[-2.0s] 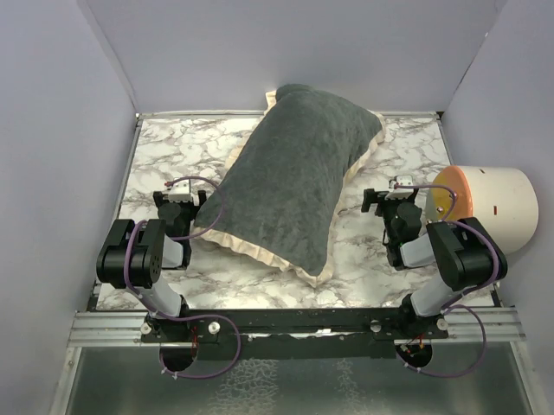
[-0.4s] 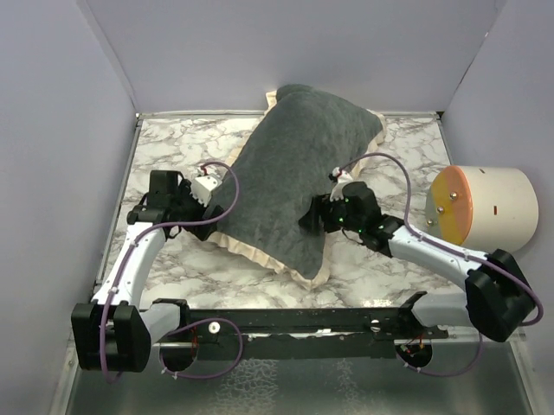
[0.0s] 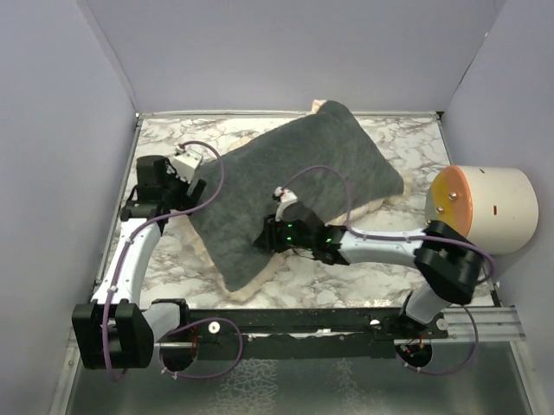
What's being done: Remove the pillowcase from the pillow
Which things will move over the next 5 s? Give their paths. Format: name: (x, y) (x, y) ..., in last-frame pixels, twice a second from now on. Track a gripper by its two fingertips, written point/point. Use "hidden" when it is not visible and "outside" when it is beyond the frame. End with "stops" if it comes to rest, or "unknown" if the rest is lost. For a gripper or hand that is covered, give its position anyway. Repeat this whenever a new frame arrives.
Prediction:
white pillow: (290, 186) (284, 193) (282, 192) (280, 193) (270, 192) (261, 201) (270, 213) (269, 202) (266, 194) (275, 217) (282, 212)
grey and white ruffled pillowcase: (289, 189) (282, 195) (280, 195) (278, 195) (269, 195) (260, 201) (270, 213) (269, 202) (266, 194) (276, 217) (283, 213)
robot's left gripper: (167, 184)/(194, 198) (167, 203)/(193, 222) (171, 220)/(189, 243) (168, 221)/(169, 222) (158, 215)/(159, 216) (147, 173)/(148, 174) (138, 152)/(139, 152) (170, 157)/(171, 158) (161, 150)/(162, 151) (153, 174)/(155, 175) (182, 148)/(195, 152)
robot's right gripper: (255, 243)/(263, 240) (229, 236)/(255, 225) (323, 236)/(352, 238) (347, 267)/(378, 279) (335, 269)/(348, 271) (344, 224)/(346, 224) (384, 204)/(386, 205) (345, 184)/(348, 184) (343, 165)/(347, 166) (381, 187)/(383, 188) (348, 165)/(351, 167)

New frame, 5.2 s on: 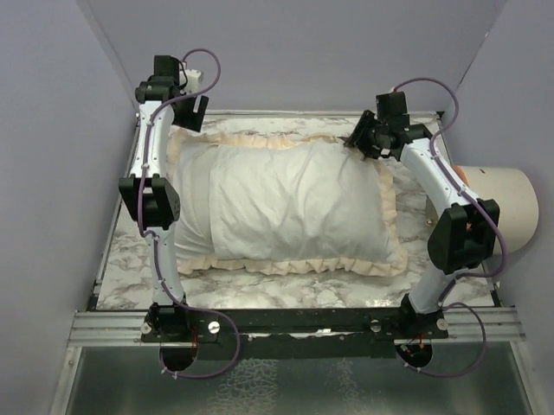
white pillow: (282, 202) (281, 195) (284, 207) (286, 218) (285, 218) (283, 219) (283, 220) (285, 222) (288, 225) (285, 213) (264, 135)
grey and white ruffled pillowcase: (284, 204) (282, 198) (284, 210) (285, 220) (284, 221) (283, 221) (283, 222) (285, 225) (288, 228) (284, 215) (261, 134)
robot's left gripper: (176, 124)/(199, 131) (161, 147)/(192, 156) (179, 213)/(203, 222) (165, 152)/(190, 158) (190, 141)/(214, 147) (189, 138)/(206, 142) (204, 137)/(228, 145) (195, 132)/(207, 137) (203, 132)/(219, 141) (216, 125)/(217, 125) (229, 5)/(230, 5)
robot's right gripper: (345, 145)/(357, 152) (327, 116)/(355, 122) (294, 146)/(318, 145) (313, 174)/(335, 175) (266, 147)/(291, 143) (249, 177)/(271, 172) (249, 182)/(270, 176) (252, 186)/(270, 180) (252, 189)/(271, 183) (256, 190)/(274, 184) (251, 128)/(274, 122)

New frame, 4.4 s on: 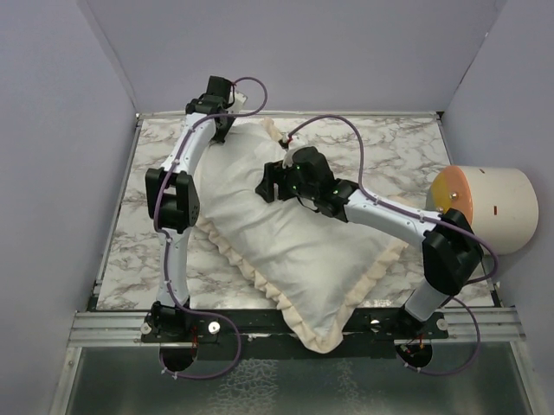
white pillow: (289, 228) (268, 151) (247, 73) (243, 98) (250, 102) (248, 102) (242, 104) (225, 114) (261, 149) (273, 150) (266, 151)
grey and white ruffled pillowcase: (289, 231) (266, 150) (242, 69) (238, 94) (245, 98) (244, 98) (237, 99) (220, 111) (259, 145) (270, 148) (264, 149)
robot's left gripper: (213, 139)/(213, 139) (230, 38)/(230, 38) (284, 12)/(285, 13) (283, 69)/(283, 69) (297, 75)/(297, 76) (298, 87)/(298, 87) (293, 93)/(294, 94) (270, 82)/(270, 82) (292, 90)/(292, 91) (304, 102)/(305, 103) (299, 134)/(299, 134)
robot's right gripper: (256, 191)/(274, 185) (250, 141)/(273, 135) (259, 148)/(282, 141) (304, 171)/(326, 156) (289, 130)/(316, 107) (271, 123)/(300, 96) (265, 104)/(267, 102) (237, 152)/(238, 150) (283, 190)/(284, 188) (284, 217)/(299, 199) (289, 190)/(311, 190)

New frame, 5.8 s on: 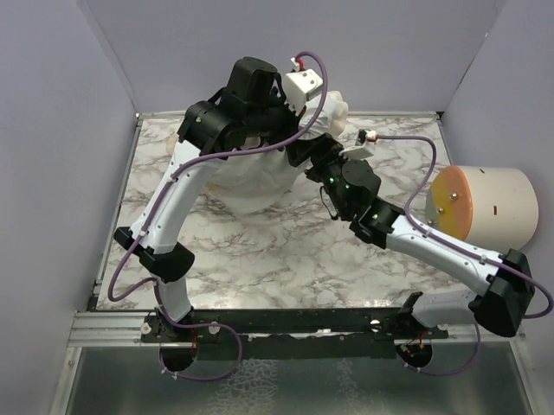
white pillow: (255, 152) (246, 144) (245, 147) (238, 150) (237, 166) (264, 178) (252, 177) (255, 153) (240, 136) (240, 129) (242, 124)
grey and white ruffled pillowcase: (255, 152) (246, 144) (245, 147) (235, 149) (235, 165) (259, 176) (247, 175) (241, 155) (223, 151) (224, 145) (227, 138)
robot's left gripper: (299, 134)/(299, 135) (291, 124)/(291, 124) (280, 118)/(281, 119) (288, 112)/(289, 112) (296, 131)/(296, 131) (283, 113)/(283, 113) (293, 121)/(294, 121) (244, 88)/(244, 88) (220, 81)/(248, 103) (119, 35)/(179, 58) (196, 103)/(230, 130)
robot's right gripper: (287, 139)/(309, 152) (268, 127)/(282, 135) (277, 143)/(278, 143) (255, 160)/(257, 159) (237, 181)/(239, 179) (287, 203)/(288, 202) (249, 213)/(251, 211) (314, 167)/(316, 167) (284, 119)/(287, 118) (278, 72)/(281, 71) (268, 78)/(271, 78)

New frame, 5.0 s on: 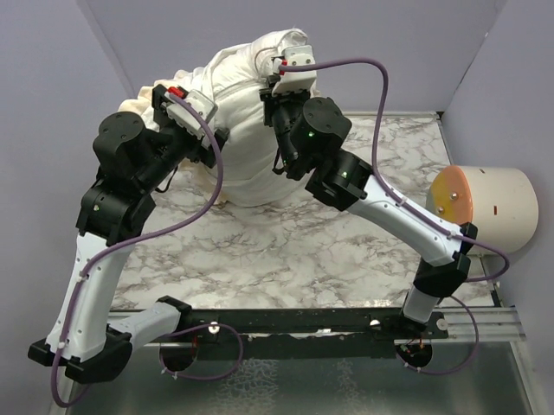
white pillow: (242, 124) (239, 124) (240, 122) (250, 119) (271, 124) (271, 122) (267, 119) (264, 115) (261, 113) (257, 116) (256, 116)
grey and white ruffled pillowcase: (227, 138) (222, 137) (221, 133) (224, 130) (248, 152) (251, 159) (252, 163) (252, 167) (254, 162) (254, 167) (254, 167)
robot's left gripper: (196, 103)/(230, 130) (185, 104)/(207, 119) (182, 94)/(199, 104) (146, 83)/(172, 91) (166, 95)/(177, 98) (194, 144)/(224, 157) (177, 91)/(217, 121) (212, 99)/(241, 127) (196, 91)/(200, 93) (189, 67)/(194, 69) (190, 69)/(194, 71)
robot's right gripper: (268, 79)/(271, 78) (266, 89)/(269, 88) (275, 86)/(278, 86) (301, 79)/(304, 78) (330, 92)/(333, 92) (347, 70)/(349, 71) (337, 58)/(340, 59) (298, 62)/(301, 63) (275, 74)/(277, 73) (300, 84)/(323, 75) (302, 124)/(327, 120)

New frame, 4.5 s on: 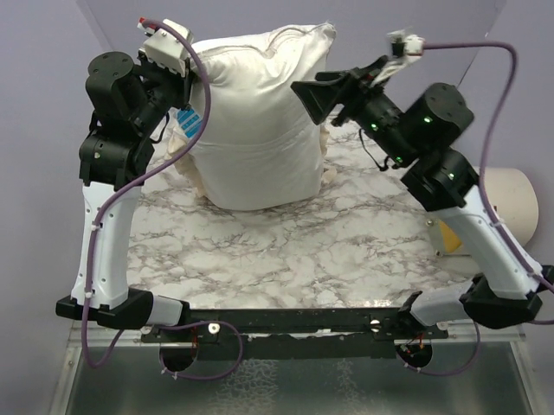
white pillow: (257, 116) (256, 116) (256, 116) (257, 113) (258, 112) (260, 112) (266, 115) (279, 136) (290, 152) (295, 147) (300, 141)
grey and white ruffled pillowcase: (254, 167) (254, 167) (254, 169) (254, 172) (254, 175) (254, 176) (255, 177) (259, 181) (262, 183) (267, 177) (271, 170)
robot's left gripper: (189, 65)/(193, 67) (190, 69)/(194, 71) (190, 70)/(194, 71) (193, 72)/(197, 74) (193, 69)/(198, 71) (194, 66)/(198, 67) (221, 73)/(224, 75) (274, 113)/(277, 116) (252, 97)/(278, 129) (189, 115)/(218, 136) (207, 130)/(229, 155)
robot's right gripper: (293, 83)/(314, 74) (307, 123)/(332, 119) (283, 127)/(303, 126) (303, 137)/(315, 138) (308, 160)/(314, 160) (300, 137)/(329, 132) (293, 93)/(316, 46) (278, 136)/(289, 86) (278, 130)/(280, 122) (292, 111)/(294, 108) (289, 115)/(290, 111)

